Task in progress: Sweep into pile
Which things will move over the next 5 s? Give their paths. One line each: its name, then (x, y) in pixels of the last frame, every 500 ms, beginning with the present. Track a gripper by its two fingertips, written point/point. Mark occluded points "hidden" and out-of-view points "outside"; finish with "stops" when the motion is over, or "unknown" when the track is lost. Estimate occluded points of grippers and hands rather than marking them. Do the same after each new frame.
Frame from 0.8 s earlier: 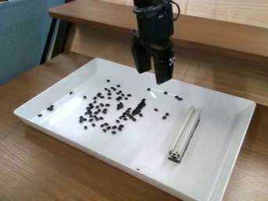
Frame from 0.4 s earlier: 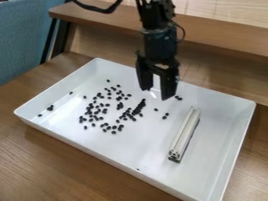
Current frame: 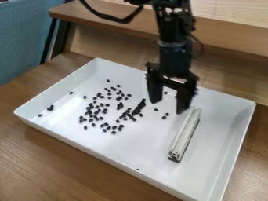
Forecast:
silver aluminum bar: (185, 134) (185, 134) (185, 134) (185, 134) (184, 133) (173, 128) (145, 117) (115, 114) (94, 110) (86, 103) (87, 99)
black beans: (113, 109) (113, 109) (113, 109) (113, 109) (113, 109) (112, 109) (110, 108) (102, 106) (93, 104) (87, 101) (86, 101)
black robot gripper: (155, 102)/(180, 113) (160, 116)/(186, 126) (165, 129)/(192, 139) (171, 133)/(191, 140) (174, 133)/(188, 140) (163, 127)/(176, 134) (135, 115)/(148, 122) (106, 111)/(118, 118) (85, 108)/(97, 115) (78, 102)/(89, 108) (79, 99)/(90, 105)

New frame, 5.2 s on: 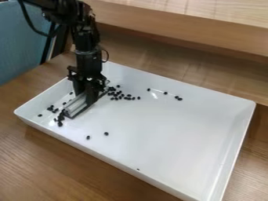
silver aluminum bar: (88, 99) (108, 95) (141, 90) (161, 96) (154, 99) (142, 98) (134, 98) (117, 97) (104, 96) stops
black beans: (86, 101) (86, 101) (86, 101) (86, 101) (86, 101) (86, 101) (85, 101) (83, 100) (81, 99) stops
black robot gripper: (80, 98)/(91, 104) (100, 93)/(111, 100) (133, 88)/(144, 95) (153, 94)/(164, 101) (146, 97)/(157, 103) (134, 96)/(146, 103) (126, 96)/(137, 102) (108, 95)/(120, 101) (96, 94)/(110, 101) (94, 95)/(112, 104) (93, 95)/(114, 105)

